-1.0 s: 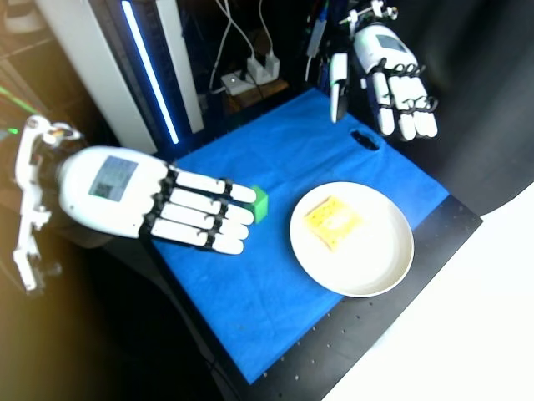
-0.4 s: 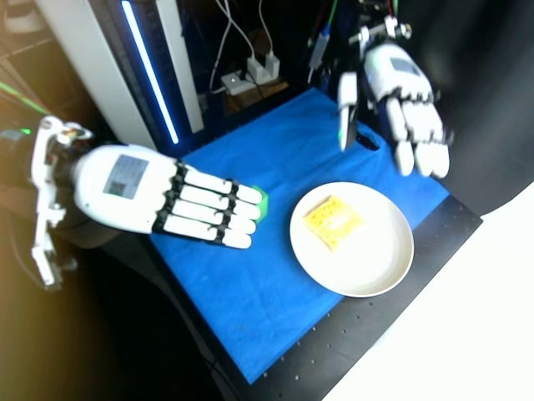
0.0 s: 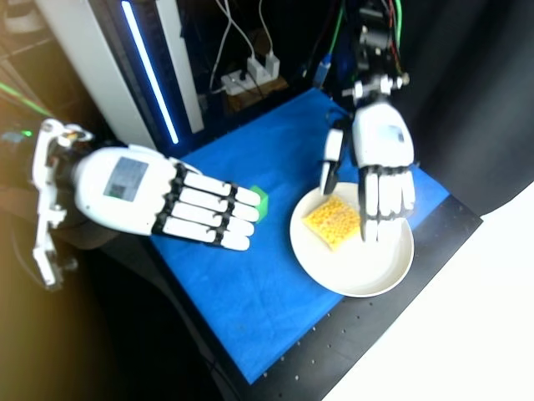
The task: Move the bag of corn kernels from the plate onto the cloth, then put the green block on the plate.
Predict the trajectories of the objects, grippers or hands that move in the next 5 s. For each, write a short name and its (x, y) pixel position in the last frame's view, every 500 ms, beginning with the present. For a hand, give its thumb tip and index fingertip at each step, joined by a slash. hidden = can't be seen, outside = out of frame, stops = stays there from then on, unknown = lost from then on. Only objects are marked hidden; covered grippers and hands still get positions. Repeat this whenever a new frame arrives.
bag of yellow corn kernels: (333, 222) (332, 221) (340, 208) (351, 172) (315, 131) (305, 142) (307, 147) stops
left robot hand: (201, 175)/(259, 200) (202, 175)/(259, 199) (202, 176)/(259, 200) (201, 179)/(257, 202) (199, 182)/(255, 204) (199, 182)/(256, 203) (216, 191)/(269, 206) (238, 195)/(287, 200) (245, 198)/(276, 199) (281, 203)/(309, 203) (326, 208)/(356, 207)
right robot hand: (324, 193)/(370, 241) (316, 206)/(350, 252) (325, 203)/(342, 228) (339, 162)/(356, 188) (303, 117)/(317, 138) (268, 98)/(314, 131) (297, 95)/(363, 117) (314, 97)/(381, 108) (317, 98)/(385, 109) (317, 100)/(383, 111) (317, 102)/(381, 112)

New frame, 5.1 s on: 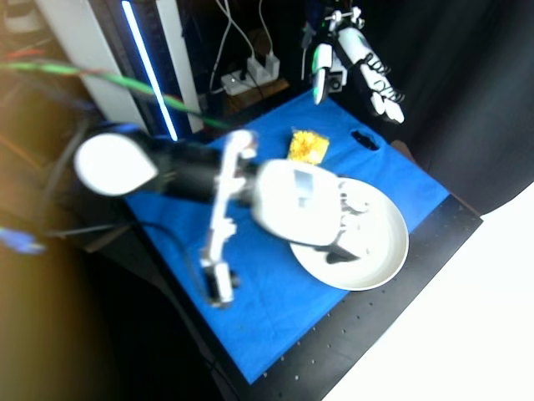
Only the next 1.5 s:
left robot hand: (335, 209)/(365, 208) (331, 217)/(359, 215) (334, 212)/(380, 206) (310, 164)/(370, 158)

